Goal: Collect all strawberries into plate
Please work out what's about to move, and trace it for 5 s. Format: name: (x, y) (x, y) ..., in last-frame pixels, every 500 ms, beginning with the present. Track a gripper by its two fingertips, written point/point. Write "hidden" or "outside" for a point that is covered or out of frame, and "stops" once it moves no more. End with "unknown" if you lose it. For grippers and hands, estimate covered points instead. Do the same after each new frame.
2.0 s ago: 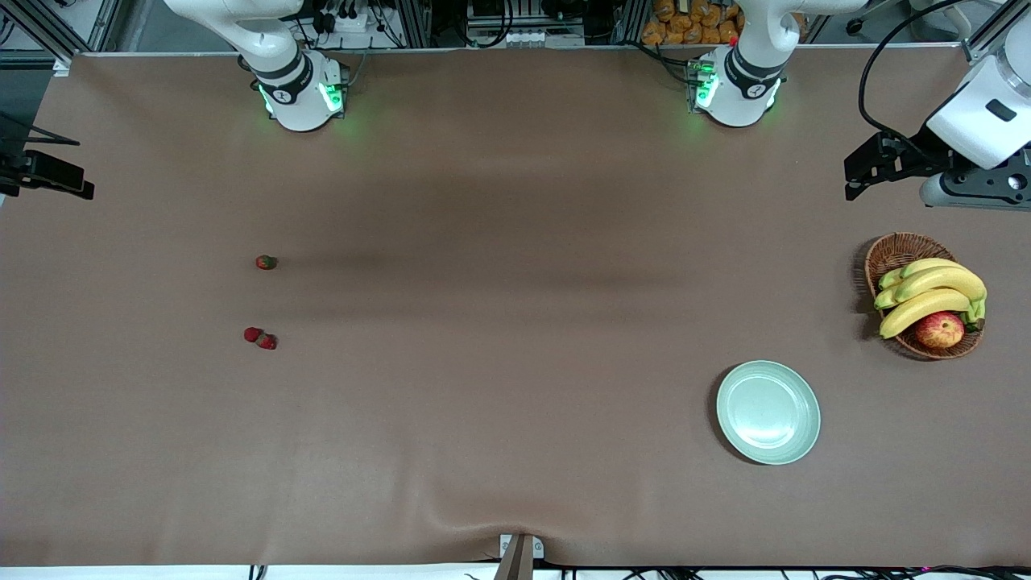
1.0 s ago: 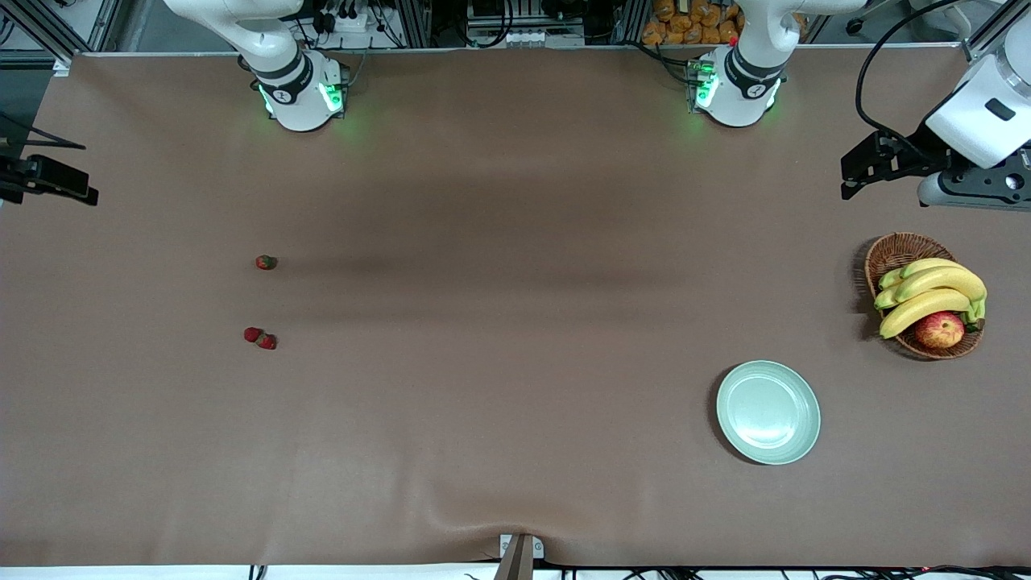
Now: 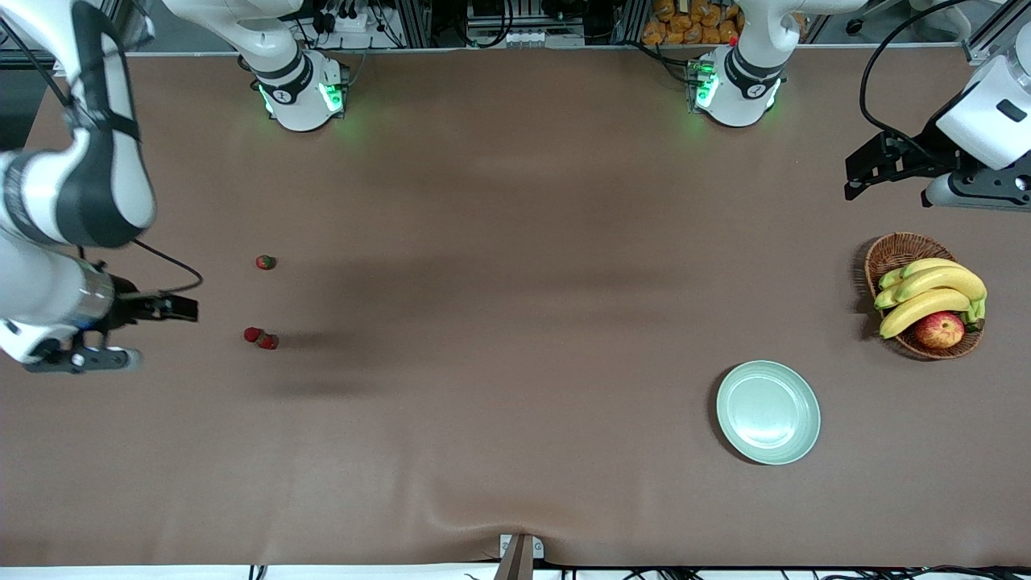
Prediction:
red strawberry: (267, 342) hidden hidden (267, 342) (267, 342) (267, 342) (267, 344) (276, 353) (355, 337) (443, 318) (495, 307)
robot's left gripper: (849, 196)/(919, 201) (845, 195)/(915, 201) (851, 196)/(921, 201) (850, 197)/(920, 201) (846, 199)/(916, 204) (851, 202)/(919, 206) (848, 204)/(916, 208) (848, 204)/(916, 208) (848, 204)/(916, 208) (849, 204)/(916, 208) (824, 231)/(888, 233)
robot's right gripper: (137, 317)/(192, 315) (194, 353)/(242, 344) (227, 368)/(267, 343) (236, 366)/(272, 340) (242, 362)/(277, 336) (250, 354)/(277, 332) (258, 348)/(272, 336) (264, 358)/(275, 349) (359, 357)/(371, 349) (458, 324)/(470, 317) (492, 306)/(504, 300)

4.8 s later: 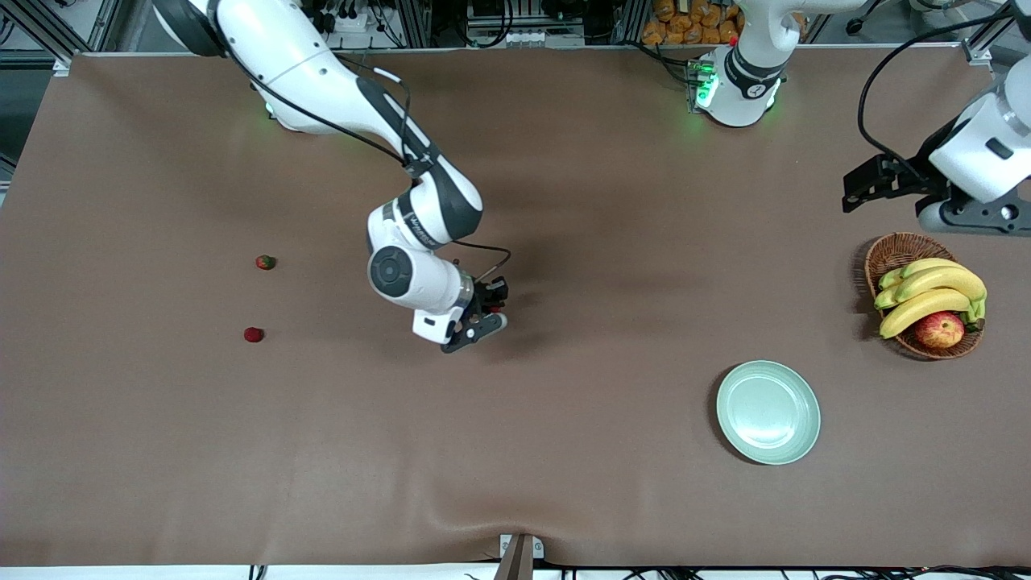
robot's left gripper: (845, 209)/(912, 212) (751, 273)/(809, 271) (656, 312)/(708, 302) (557, 340)/(601, 324) (487, 329)/(528, 318) (471, 315)/(512, 308) (471, 312)/(511, 305) (477, 314)/(509, 308) (494, 310)/(507, 307) (547, 333)/(561, 327) (690, 366)/(702, 355)
robot's right gripper: (490, 308)/(502, 302) (489, 308)/(501, 302) (470, 324)/(502, 309) (384, 348)/(425, 336) (256, 357)/(298, 347) (207, 366)/(252, 357) (203, 362)/(246, 355) (212, 352)/(253, 345) (221, 344)/(260, 337) (237, 341)/(265, 335) (246, 338)/(264, 334)

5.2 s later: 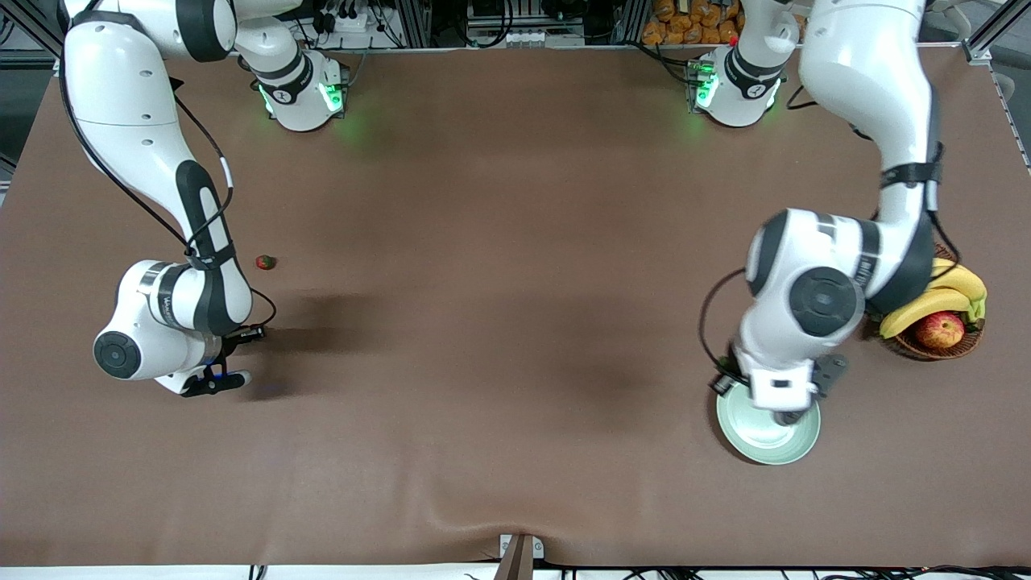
robot's left gripper: (723, 379)/(734, 367) (758, 418)/(767, 406) (765, 428)/(772, 416) (763, 433)/(778, 408) (758, 439)/(783, 402) (697, 420)/(729, 386) (595, 376)/(631, 349) (503, 332)/(540, 313) (500, 338)/(522, 305) (492, 348)/(507, 313) (491, 347)/(504, 313)
robot's right gripper: (248, 335)/(263, 332) (248, 338)/(261, 335) (313, 361)/(328, 358) (419, 331)/(433, 327) (466, 315)/(480, 310) (463, 324)/(489, 314) (419, 339)/(462, 326) (299, 335)/(346, 331) (226, 320)/(270, 314) (216, 297)/(257, 291) (225, 282)/(264, 276)

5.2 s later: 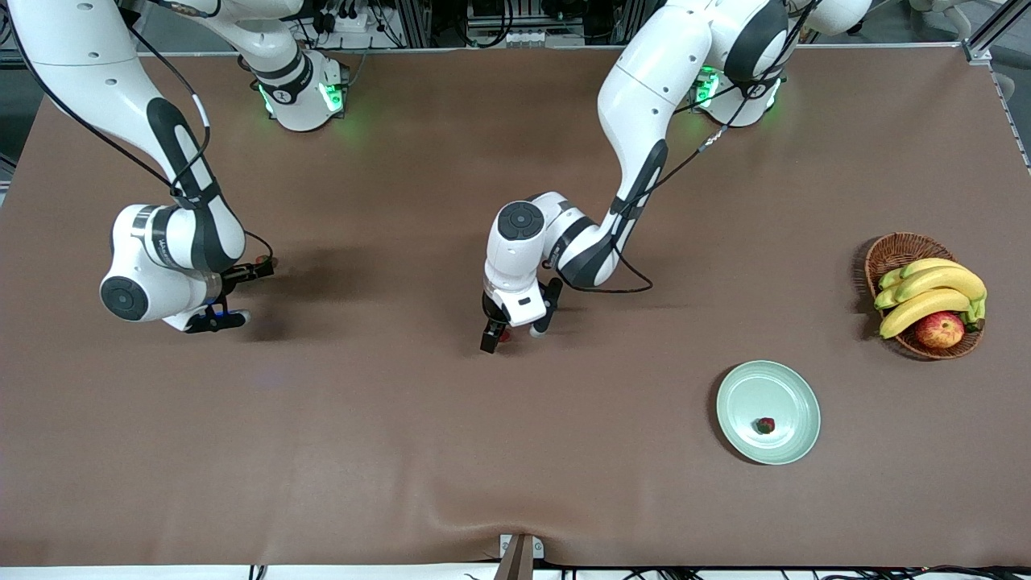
red strawberry: (501, 335) (501, 335) (515, 343) (571, 374) hidden hidden hidden (746, 400) hidden hidden (746, 400)
red strawberry: (266, 263) hidden hidden hidden hidden hidden (256, 314) (320, 331) (409, 320) (452, 312) (469, 309)
robot's left gripper: (490, 349)/(503, 315) (491, 347)/(500, 324) (497, 351)/(501, 339) (560, 383)/(564, 369) (662, 425)/(664, 409) (751, 428)/(751, 412) (746, 416)/(748, 399) (746, 433)/(756, 390) (716, 424)/(733, 382) (661, 408)/(682, 368) (606, 385)/(633, 349)
robot's right gripper: (230, 273)/(268, 267) (235, 264)/(273, 258) (238, 262)/(274, 257) (244, 265)/(272, 261) (247, 268)/(273, 264) (255, 260)/(269, 258) (246, 295)/(261, 293) (304, 338)/(318, 336) (413, 319)/(427, 317) (458, 306)/(472, 304) (454, 308)/(481, 303)

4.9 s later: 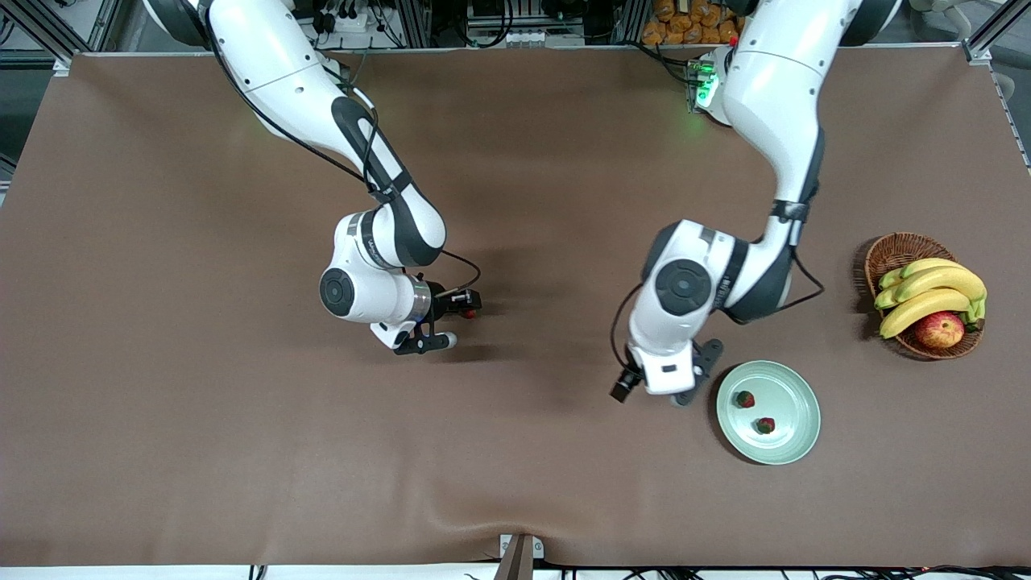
red strawberry: (469, 309) (469, 309) (469, 309) (469, 309) (469, 309) (469, 309) (469, 309) (469, 309) hidden (622, 384) (738, 419)
robot's left gripper: (622, 392)/(647, 355) (564, 364)/(590, 329) (511, 354)/(527, 317) (484, 343)/(490, 305) (464, 338)/(467, 301) (464, 339)/(467, 302) (465, 333)/(469, 297) (465, 325)/(467, 305) (480, 330)/(481, 316) (637, 408)/(634, 392) (746, 430)/(745, 413)
robot's right gripper: (459, 307)/(480, 303) (438, 324)/(474, 317) (341, 332)/(381, 322) (174, 310)/(228, 301) (96, 268)/(155, 262) (10, 224)/(75, 226) (33, 212)/(96, 214) (45, 200)/(108, 201) (47, 198)/(108, 199) (39, 204)/(100, 205) (33, 206)/(95, 208)

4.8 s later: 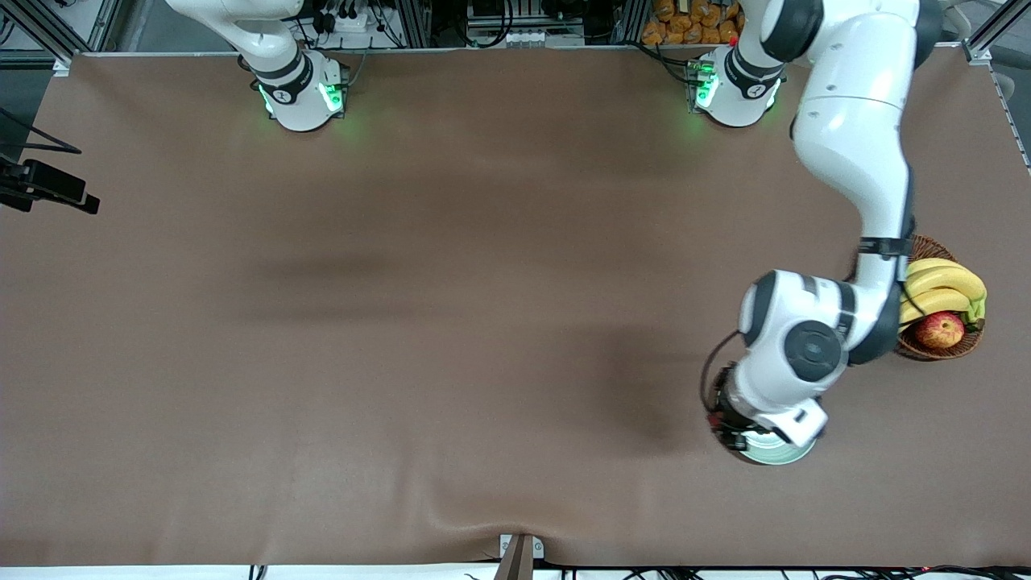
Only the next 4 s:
red strawberry: (717, 422) (767, 414) (786, 411) (797, 421) (795, 428) stops
robot's left gripper: (720, 430)/(719, 413) (766, 426)/(765, 409) (787, 426)/(788, 405) (799, 438)/(805, 392) (852, 388)/(879, 343) (852, 279)/(906, 253) (850, 219)/(919, 216) (856, 186)/(928, 194) (847, 184)/(918, 192)

